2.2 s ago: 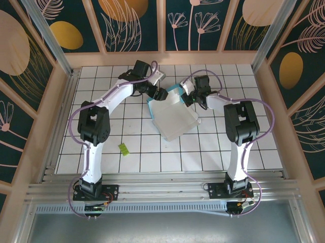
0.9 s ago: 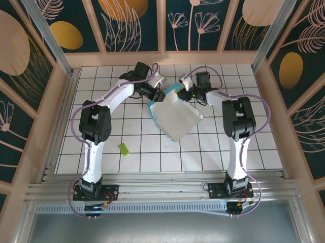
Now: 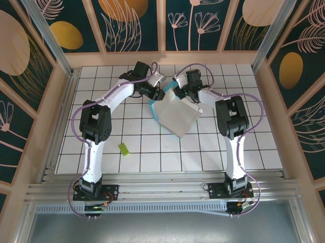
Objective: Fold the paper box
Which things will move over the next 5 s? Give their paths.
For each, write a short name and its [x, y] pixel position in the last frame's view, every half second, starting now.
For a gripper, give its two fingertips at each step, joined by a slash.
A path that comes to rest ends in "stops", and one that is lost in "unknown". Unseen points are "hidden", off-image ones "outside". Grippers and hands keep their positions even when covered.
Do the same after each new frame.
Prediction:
blue and white paper box: [176, 109] [176, 111] [176, 111] [176, 110] [182, 106] [189, 102] [189, 111] [189, 121] [188, 128] [188, 125] [187, 122]
robot's left gripper: [161, 95]/[164, 97] [161, 96]/[165, 98] [162, 96]/[165, 98] [161, 95]/[164, 97] [161, 95]/[166, 98] [136, 66]/[153, 70] [122, 83]/[139, 84] [115, 87]/[134, 89] [129, 90]/[145, 94] [160, 107]/[168, 113] [164, 108]/[171, 114]
robot's right gripper: [175, 90]/[177, 89] [179, 95]/[182, 93] [180, 95]/[184, 93] [178, 92]/[179, 92] [178, 92]/[178, 92] [188, 79]/[188, 79] [178, 105]/[177, 103] [174, 115]/[173, 111] [171, 100]/[176, 95] [187, 139]/[193, 143] [193, 141]/[198, 147]

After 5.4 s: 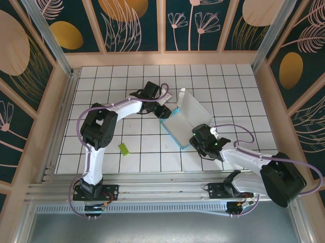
blue and white paper box: [186, 119] [184, 119] [181, 119] [181, 119] [180, 119] [179, 117] [178, 115] [167, 100] [162, 94] stops
robot's left gripper: [165, 111]/[170, 114] [166, 113]/[168, 114] [162, 115]/[166, 117] [158, 119]/[162, 120] [158, 121]/[159, 121] [158, 122]/[158, 122] [156, 119]/[156, 119] [143, 113]/[150, 115] [122, 91]/[134, 90] [132, 80]/[141, 82] [135, 76]/[145, 77]
robot's right gripper: [193, 140]/[197, 144] [193, 139]/[195, 140] [193, 137]/[195, 138] [193, 137]/[195, 138] [193, 136]/[195, 137] [193, 134]/[195, 136] [192, 130]/[193, 131] [184, 110]/[185, 111] [175, 95]/[182, 96] [181, 76]/[189, 76] [178, 80]/[184, 81]

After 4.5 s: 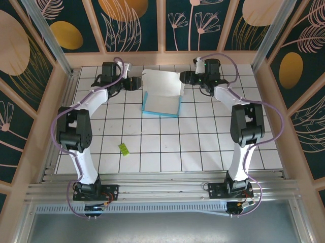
blue and white paper box: [162, 94] [162, 94] [162, 94] [161, 93] [161, 93] [160, 93] [159, 93] [158, 96] [159, 100] [158, 103] [160, 110]
robot's left gripper: [132, 80]/[141, 81] [135, 76]/[145, 77] [137, 73]/[144, 74] [139, 77]/[145, 77] [142, 77]/[145, 77] [142, 84]/[145, 84] [141, 86]/[144, 85] [141, 89]/[145, 87] [141, 93]/[146, 92] [141, 101]/[146, 99] [143, 105]/[148, 104]
robot's right gripper: [181, 76]/[189, 76] [178, 80]/[184, 81] [180, 80]/[183, 81] [180, 80]/[183, 81] [179, 80]/[182, 81] [177, 81]/[180, 82] [176, 82]/[178, 82] [175, 87]/[177, 88] [175, 91]/[177, 91] [174, 100]/[177, 101] [175, 104]/[179, 105]

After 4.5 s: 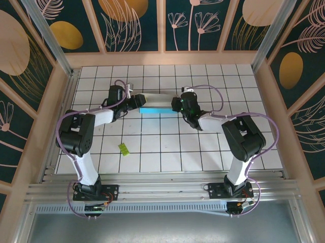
blue and white paper box: [158, 103] [160, 110] [161, 116] [162, 119] stops
robot's left gripper: [141, 101]/[146, 99] [143, 105]/[148, 104] [143, 110]/[150, 109] [143, 117]/[149, 116] [142, 116]/[148, 116] [130, 94]/[138, 91] [129, 101]/[135, 95] [119, 134]/[126, 128] [119, 153]/[128, 147] [120, 153]/[124, 150] [149, 138]/[154, 139]
robot's right gripper: [174, 100]/[177, 100] [175, 104]/[179, 105] [176, 109]/[182, 110] [176, 115]/[183, 116] [177, 112]/[186, 114] [188, 93]/[195, 97] [188, 92]/[194, 98] [198, 90]/[206, 97] [200, 89]/[209, 98] [200, 89]/[209, 97] [203, 88]/[214, 96]

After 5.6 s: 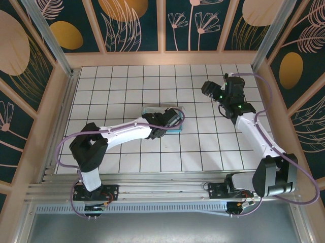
robot's left gripper: [154, 120]/[157, 124] [157, 120]/[160, 124] [157, 118]/[161, 124] [164, 107]/[171, 112] [121, 95]/[135, 89] [130, 108]/[137, 100] [135, 111]/[140, 104] [139, 111]/[143, 107] [140, 118]/[143, 115] [135, 118]/[140, 113] [139, 111]/[144, 106]
robot's right gripper: [205, 86]/[218, 92] [206, 86]/[218, 92] [205, 86]/[218, 92] [203, 87]/[216, 93] [189, 87]/[200, 93] [182, 100]/[190, 106] [179, 102]/[186, 108] [178, 105]/[183, 110] [178, 109]/[184, 113] [179, 109]/[185, 113] [179, 106]/[185, 110]

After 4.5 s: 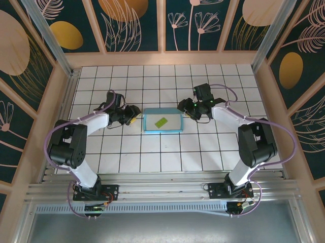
blue and white paper box: [163, 120] [163, 120] [163, 120] [164, 120] [167, 120] [168, 120] stops
robot's left gripper: [135, 118]/[140, 113] [139, 112]/[143, 107] [144, 110]/[146, 107] [145, 110]/[147, 108] [148, 117]/[149, 115] [144, 117]/[148, 112] [148, 118]/[151, 115] [150, 120]/[153, 117] [151, 121]/[153, 118] [151, 122]/[154, 119] [148, 119]/[153, 115]
robot's right gripper: [179, 109]/[185, 113] [179, 106]/[185, 111] [178, 107]/[183, 110] [179, 108]/[182, 111] [177, 111]/[181, 114] [183, 105]/[189, 109] [183, 114]/[189, 117] [184, 117]/[188, 119] [184, 118]/[188, 119] [184, 120]/[188, 122] [185, 114]/[190, 116]

